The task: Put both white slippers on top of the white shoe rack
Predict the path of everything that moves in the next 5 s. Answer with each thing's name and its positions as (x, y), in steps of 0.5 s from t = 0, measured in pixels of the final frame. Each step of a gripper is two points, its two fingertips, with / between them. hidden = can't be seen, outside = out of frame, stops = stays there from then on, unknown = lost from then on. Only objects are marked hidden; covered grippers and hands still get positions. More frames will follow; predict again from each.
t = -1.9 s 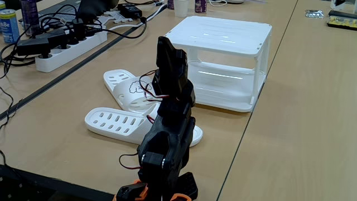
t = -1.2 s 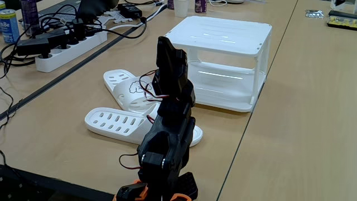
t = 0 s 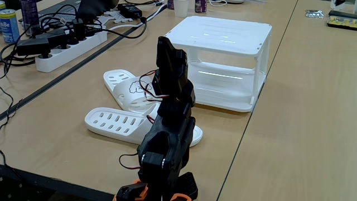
white slipper: (143, 126) (143, 126) (143, 126) (143, 126) (143, 126) (143, 126) (143, 126) (143, 126) (143, 126) (139, 126) (131, 126)
gripper: (164, 37)/(164, 36) (164, 37)/(164, 36) (164, 37)/(164, 36) (163, 37)/(163, 36) outside (208, 1)/(207, 2) (237, 73)/(237, 74) (231, 107)/(231, 108) (205, 122)/(205, 122) (202, 128)/(202, 128) (183, 133)/(182, 133)

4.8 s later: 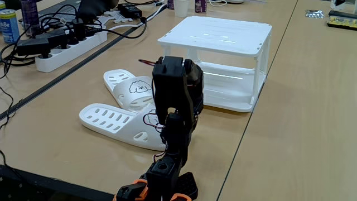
white slipper: (136, 127) (124, 124) (114, 122) (113, 122) (113, 122) (113, 122) (113, 121) (113, 118) (112, 110) (104, 62) (118, 26)
gripper: (192, 131)/(192, 131) (165, 137)/(165, 138) (147, 140)/(147, 140) (156, 126)/(156, 126) (138, 121)/(139, 124) (121, 111)/(124, 121) (120, 117)/(123, 128) (116, 114)/(117, 125) (119, 107)/(120, 112) (116, 58)/(116, 59) (119, 1)/(119, 2)

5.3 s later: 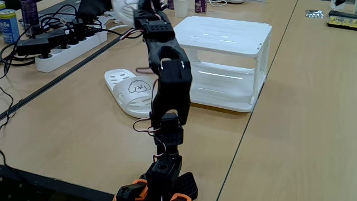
white slipper: (131, 7) (171, 9) (191, 14) (192, 21) (193, 25) stops
gripper: outside (176, 4)/(176, 5) (194, 5)/(194, 6) (199, 11)/(199, 12) (199, 9)/(195, 23) (181, 8)/(177, 23) (180, 8)/(177, 23) (180, 6)/(176, 21) (151, 19)/(147, 36) (137, 80)/(136, 96) (138, 78)/(137, 93)

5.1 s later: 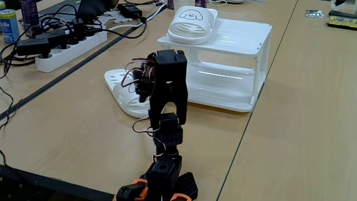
white slipper: (134, 93) (134, 93) (131, 90) (126, 86) (118, 79) (103, 52) (103, 13) (143, 3) (194, 6) (244, 8) (238, 10)
gripper: (143, 81)/(141, 96) (150, 81)/(148, 96) (137, 78)/(136, 93) (129, 72)/(127, 87) (119, 73)/(119, 76) (105, 45)/(105, 46) (100, 2)/(100, 3) outside outside outside (231, 4)/(231, 5)

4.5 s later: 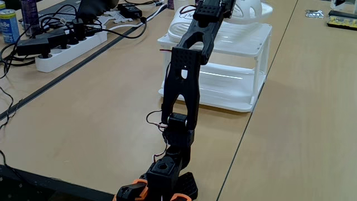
white slipper: (193, 25) (190, 25) (188, 24) stops
white slipper: (244, 8) (238, 10) (233, 11) (228, 12) (228, 14) (231, 20) (234, 26) (235, 30) stops
gripper: outside (231, 4)/(231, 5) (224, 0)/(223, 2) outside/(219, 1) outside/(218, 6) outside/(218, 9) (238, 18)/(234, 28) (237, 22)/(233, 31) (227, 21)/(223, 30) (227, 17)/(224, 26) (225, 17)/(221, 26)

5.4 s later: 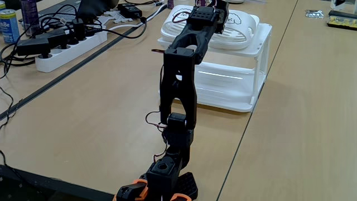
gripper: (224, 17)/(221, 26) (223, 15)/(219, 25) (222, 19)/(218, 29) (224, 16)/(221, 26) (224, 15)/(221, 25) (224, 18)/(221, 28) (224, 22)/(220, 31) (224, 21)/(220, 30) (223, 21)/(220, 30) (222, 23)/(217, 36) (222, 11)/(217, 25)

